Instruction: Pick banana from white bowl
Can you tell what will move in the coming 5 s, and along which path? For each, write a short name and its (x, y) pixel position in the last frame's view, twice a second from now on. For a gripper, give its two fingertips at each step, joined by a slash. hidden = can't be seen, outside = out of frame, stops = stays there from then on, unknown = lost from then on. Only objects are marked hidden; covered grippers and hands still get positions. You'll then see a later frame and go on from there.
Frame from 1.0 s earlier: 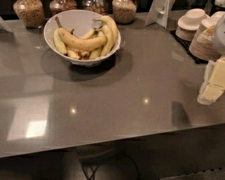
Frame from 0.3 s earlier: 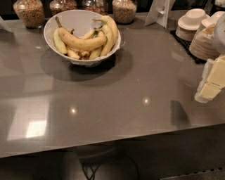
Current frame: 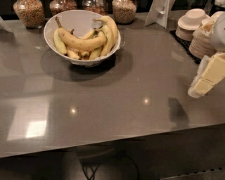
robot gripper with cream fingers: (192, 94)/(193, 33) (174, 82)/(180, 25) (154, 71)/(162, 18) (135, 65)/(142, 15) (121, 60)/(124, 13) (110, 54)/(112, 9) (100, 45)/(103, 4) (95, 46)/(97, 7) (89, 45)/(91, 13) (84, 46)/(85, 20) (79, 48)/(81, 25)

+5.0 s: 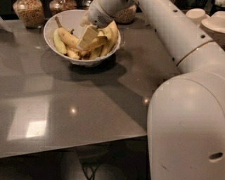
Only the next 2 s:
yellow banana with long stem: (80, 41) (80, 41) (80, 41) (81, 40) (83, 37)
robot gripper with cream fingers: (79, 48)/(81, 25) (76, 51)/(77, 32) (77, 54)/(77, 36) (79, 53)/(80, 37) (82, 48)/(83, 34)

